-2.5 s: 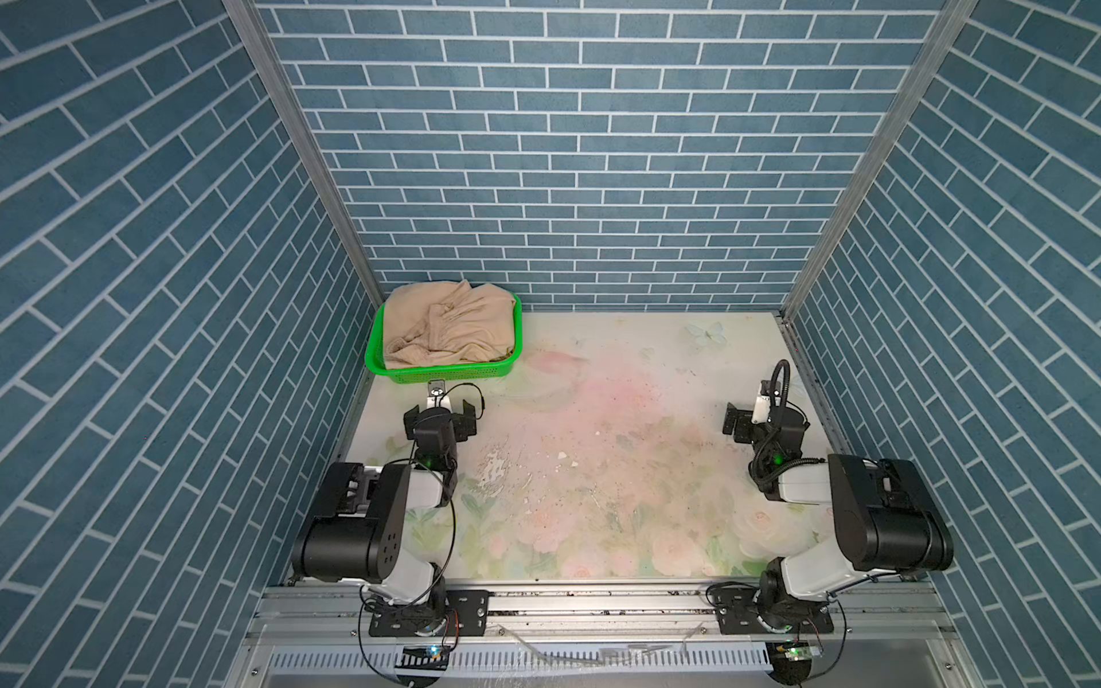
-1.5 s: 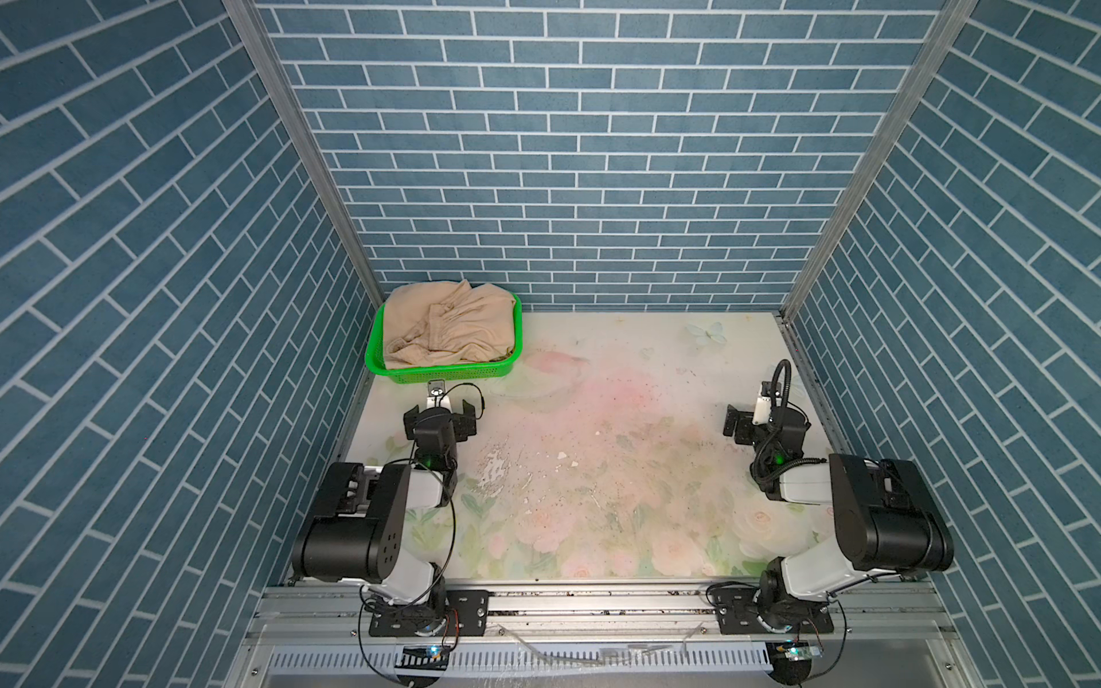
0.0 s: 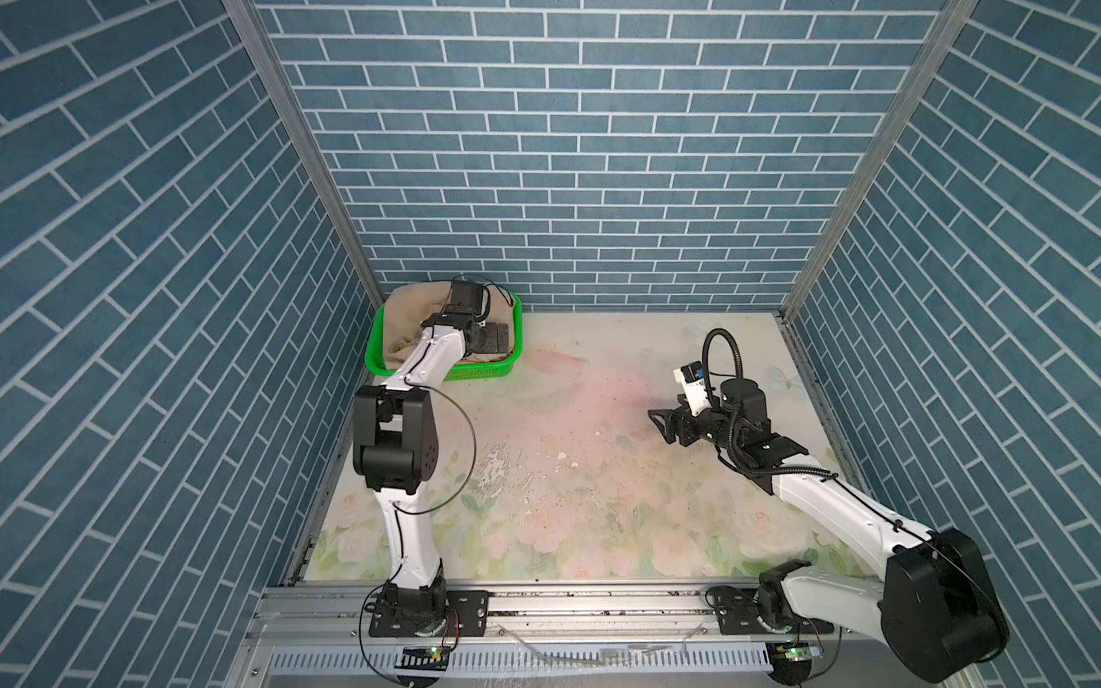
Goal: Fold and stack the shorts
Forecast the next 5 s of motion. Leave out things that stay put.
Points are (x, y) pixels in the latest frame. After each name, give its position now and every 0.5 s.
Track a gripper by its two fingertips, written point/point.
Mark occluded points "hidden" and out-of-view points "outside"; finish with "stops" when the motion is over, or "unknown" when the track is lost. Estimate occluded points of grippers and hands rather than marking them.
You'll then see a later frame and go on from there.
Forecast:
beige drawstring shorts: (447, 325) (457, 320) (466, 316) (558, 376) (627, 430) (630, 435) (633, 435) (633, 435) (617, 425) (609, 418) (630, 429)
robot's left gripper: (463, 340)/(502, 340) (485, 343)/(486, 343) (478, 291)/(479, 291) (577, 290)/(579, 290) (597, 343)/(625, 357) (448, 354)/(495, 347) (416, 395)/(462, 378) (424, 401)/(468, 385) (437, 398)/(479, 384) (482, 385)/(523, 386) (532, 411)/(565, 430)
robot's right gripper: (650, 412)/(677, 398) (648, 415)/(674, 405) (645, 408)/(670, 398) (648, 388)/(674, 375) (670, 415)/(699, 405) (597, 432)/(619, 410) (556, 432)/(572, 408) (563, 417)/(567, 410) (558, 376)/(559, 375) (604, 327)/(604, 326) (618, 319)/(618, 319)

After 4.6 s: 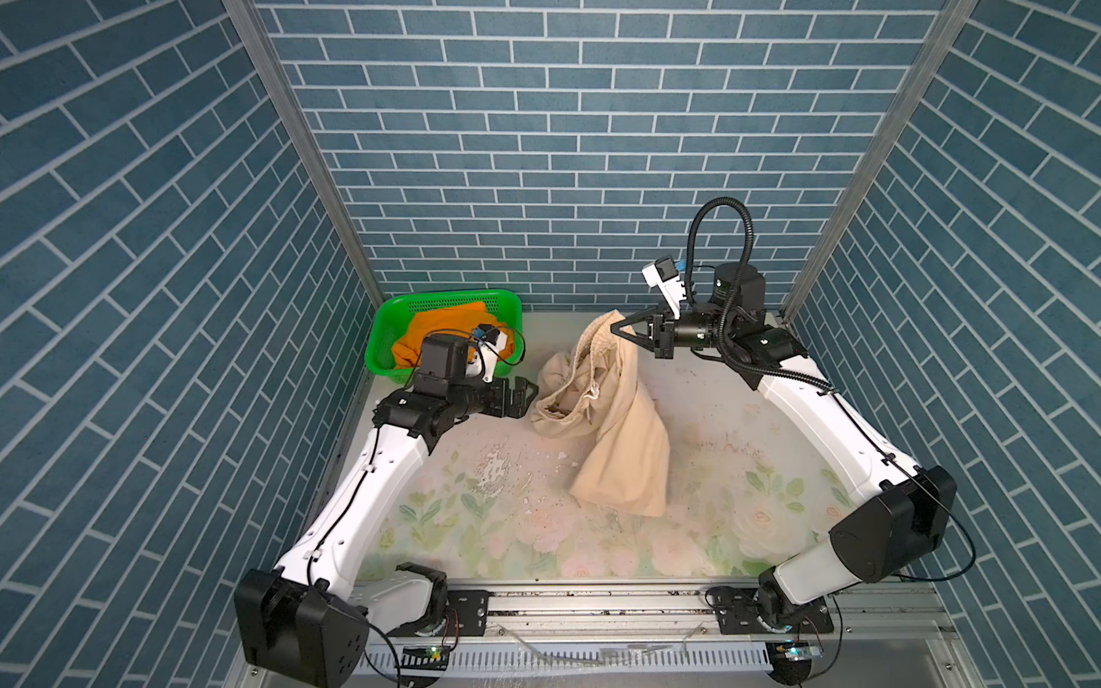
beige drawstring shorts: (611, 418) (635, 432) (635, 432) (633, 430) (630, 427) (626, 395) (639, 389) (645, 403) (648, 406) (644, 413) (642, 416)
robot's left gripper: (498, 383)/(537, 390) (534, 411)/(566, 432) (536, 391)/(565, 417) (556, 392)/(564, 401) (558, 385)/(561, 387) (561, 319)/(565, 321) (539, 319)/(543, 323) (553, 315)/(557, 319) (540, 328)/(544, 332) (574, 304)/(577, 306) (582, 319)/(585, 321)
robot's right gripper: (610, 328)/(610, 328) (619, 318)/(619, 317) (619, 321)/(619, 320) (619, 322)/(619, 322) (637, 327)/(638, 326) (682, 311)/(683, 310) (750, 306)/(752, 305) (757, 300)/(759, 299) (773, 334)/(775, 333) (738, 302)/(740, 302) (702, 319)/(703, 319)

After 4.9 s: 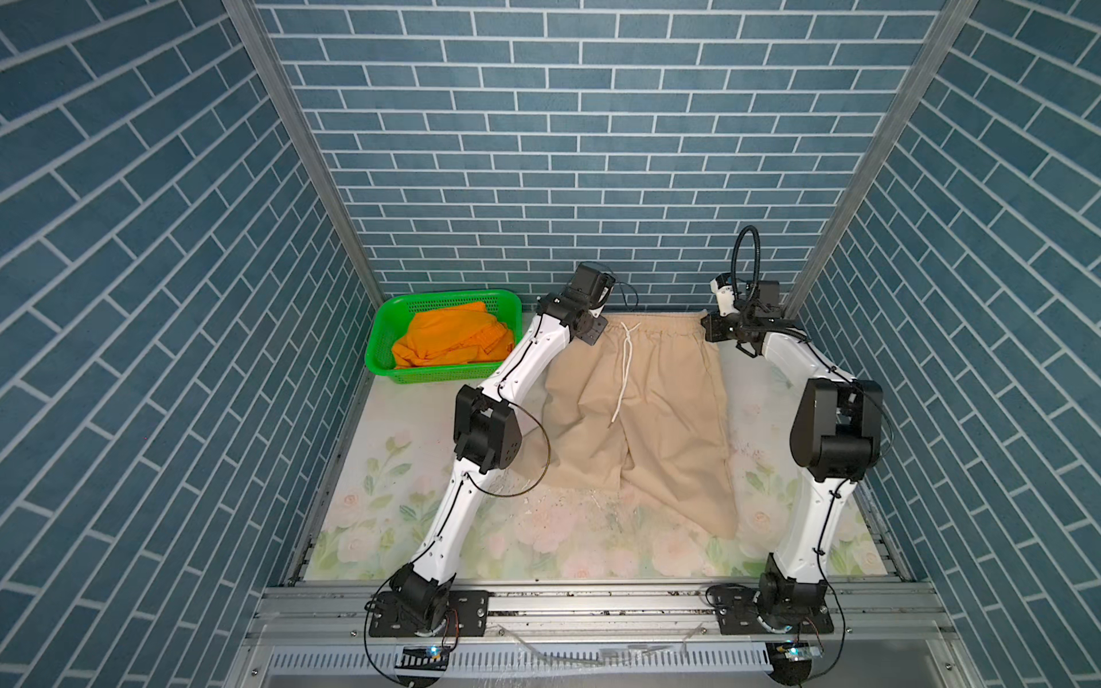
robot's left gripper: (582, 320)/(585, 322) (529, 301)/(566, 314) (578, 409)/(614, 432) (584, 451)/(618, 473) (614, 477)/(615, 477) (631, 470)/(640, 475) (609, 435)/(644, 454) (552, 397)/(589, 407) (538, 453)/(570, 459) (537, 456)/(572, 464) (525, 457)/(564, 465)
robot's right gripper: (704, 320)/(705, 320) (704, 286)/(731, 286) (721, 406)/(751, 416) (723, 442)/(744, 451) (729, 410)/(730, 410) (730, 395)/(750, 401) (702, 466)/(724, 474) (675, 474)/(698, 484) (678, 460)/(678, 460) (653, 463)/(674, 460) (656, 477)/(680, 471)

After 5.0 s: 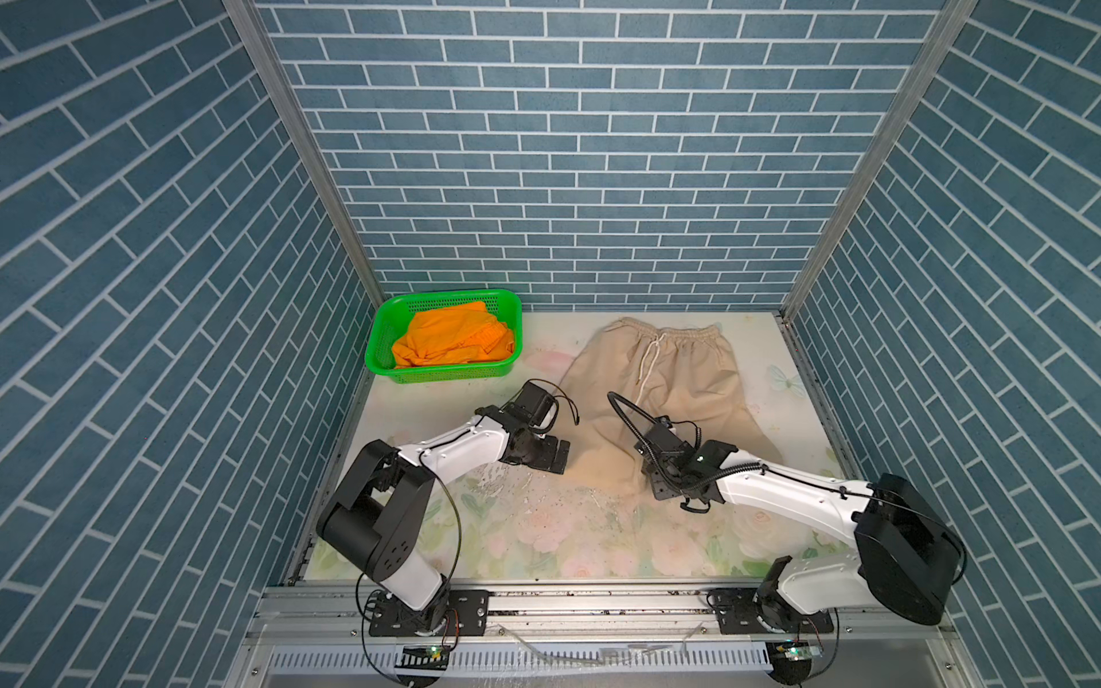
beige drawstring shorts: (655, 408) (655, 408) (655, 410) (657, 412) (659, 415) (657, 416) (660, 416) (674, 427) stops
robot's left gripper: (526, 455)/(565, 463) (522, 462)/(561, 470) (521, 461)/(560, 471) (524, 459)/(563, 470) (588, 467)/(622, 487) (621, 476)/(654, 498) (651, 490)/(652, 491) (691, 487)/(714, 505) (584, 351)/(619, 365) (589, 356)/(620, 370) (604, 361)/(605, 361)
robot's right gripper: (657, 479)/(682, 472) (666, 457)/(667, 457) (665, 459)/(666, 459) (656, 452)/(679, 448) (726, 428)/(753, 441) (759, 444)/(784, 463) (765, 443)/(789, 463) (768, 411)/(790, 431) (713, 419)/(736, 430) (698, 423)/(720, 432) (714, 430)/(737, 443)

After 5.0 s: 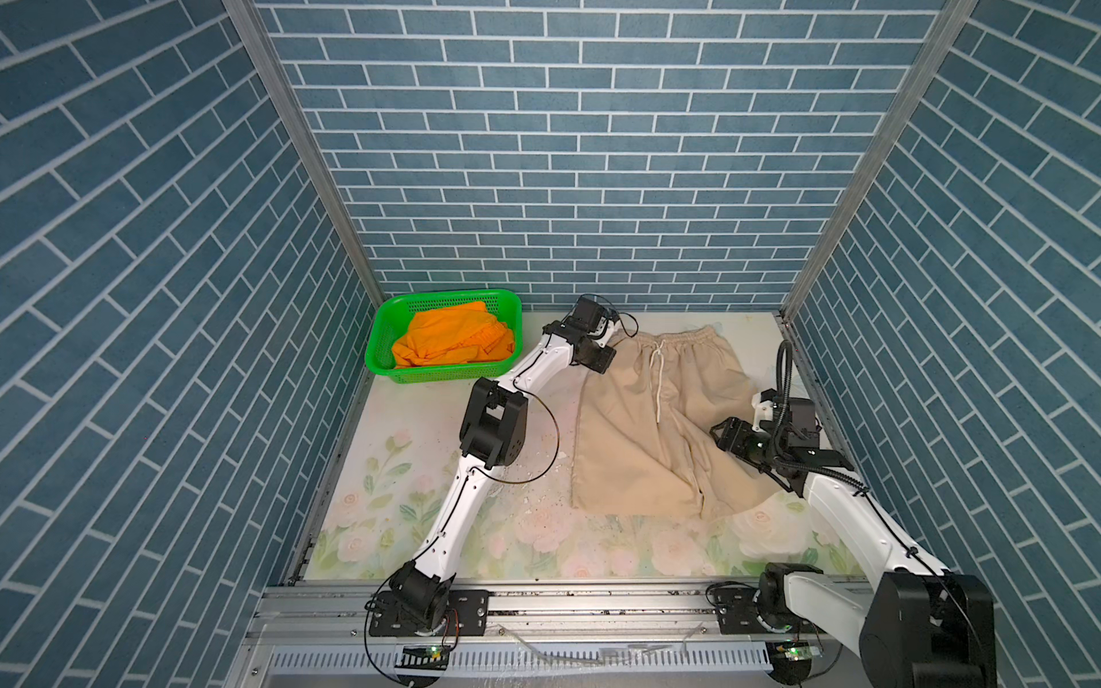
beige drawstring shorts: (674, 428) (659, 428) (652, 428) (652, 428) (652, 428) (643, 426) (635, 423) (635, 423) (635, 423) (632, 423) (621, 423)
robot's left gripper: (605, 360)/(606, 361) (563, 367)/(563, 367) (550, 341)/(586, 351) (557, 340)/(588, 349) (579, 349)/(580, 349) (544, 351)/(545, 351) (543, 338)/(544, 339) (543, 339)/(544, 339) (541, 344)/(542, 345) (533, 346)/(534, 346) (506, 348)/(507, 349)
robot's right gripper: (711, 430)/(734, 443) (725, 430)/(748, 445) (766, 430)/(788, 452) (778, 449)/(795, 477) (776, 445)/(784, 460) (771, 402)/(778, 417) (717, 396)/(738, 406) (591, 545)/(611, 519) (564, 544)/(578, 525) (589, 555)/(589, 554) (641, 529)/(642, 528)

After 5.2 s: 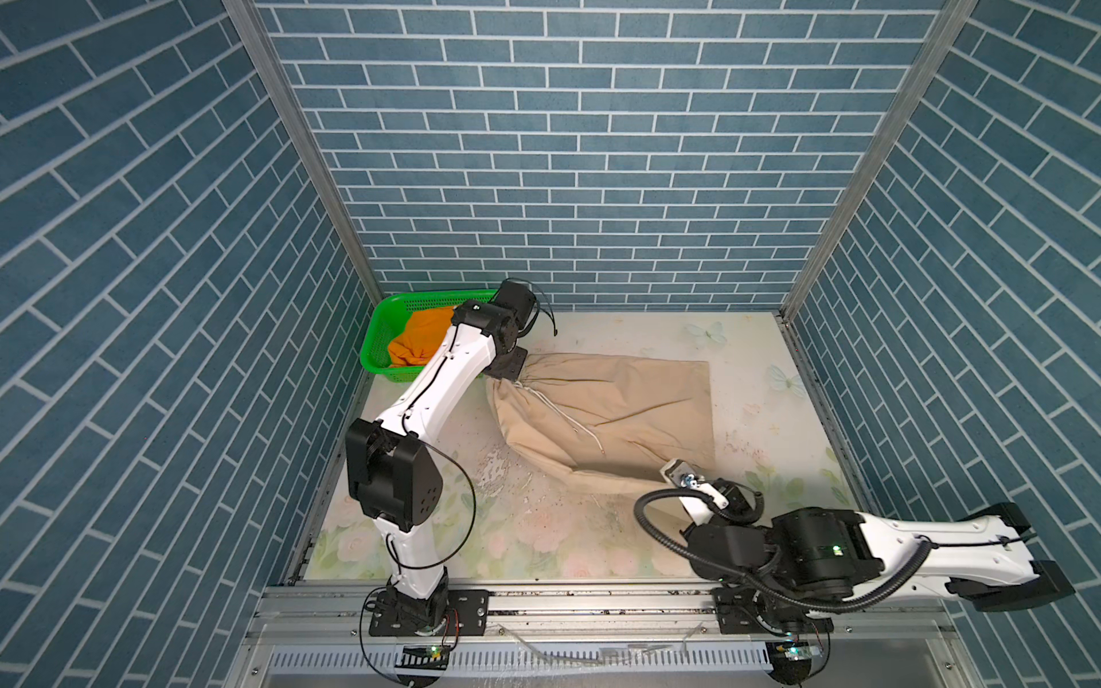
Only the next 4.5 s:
beige drawstring shorts: (616, 423) (595, 432) (587, 445) (594, 451) (592, 440) (595, 437) (593, 445) (586, 449) (572, 449) (566, 449)
robot's left gripper: (493, 369)/(495, 369) (468, 414)/(469, 414) (449, 458)/(450, 458) (442, 451)/(444, 451) (441, 431)/(442, 432) (431, 435)/(434, 435) (433, 446)/(435, 446) (439, 446)/(441, 446) (438, 450)/(440, 450) (406, 425)/(453, 422)
robot's right gripper: (677, 490)/(678, 489) (709, 465)/(710, 464) (718, 453)/(719, 453) (697, 418)/(698, 418) (681, 374)/(682, 374) (725, 400)/(726, 400) (712, 406)/(713, 406) (674, 368)/(675, 368) (646, 368)/(652, 365) (649, 388)/(667, 382)

